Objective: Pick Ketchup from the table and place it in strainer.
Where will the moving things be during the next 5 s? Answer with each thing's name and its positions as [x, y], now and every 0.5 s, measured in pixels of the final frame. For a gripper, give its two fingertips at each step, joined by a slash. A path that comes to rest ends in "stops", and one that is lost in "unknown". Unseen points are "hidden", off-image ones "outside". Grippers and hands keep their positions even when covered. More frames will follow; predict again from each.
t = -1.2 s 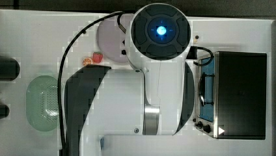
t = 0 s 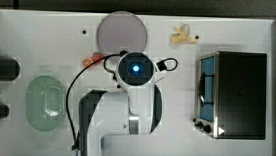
red ketchup bottle: hidden [127, 86] [127, 86] [127, 86] [125, 84] [121, 79] [117, 74] [87, 83] [54, 93] [48, 96] [48, 97]
gripper: [146, 88]/[124, 80] [143, 84]/[122, 86] [139, 88]/[122, 91] [138, 90]/[123, 93] [135, 89]/[124, 91] [139, 86]/[126, 89] [127, 81]/[112, 84] [91, 96]/[76, 98] [58, 102]/[43, 102] [53, 104]/[39, 103] [57, 104]/[36, 101]

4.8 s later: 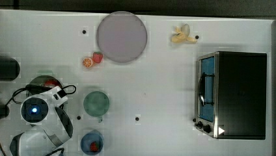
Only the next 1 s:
gripper: [57, 105]/[37, 102] [58, 98]/[36, 95] [94, 83]/[72, 73]

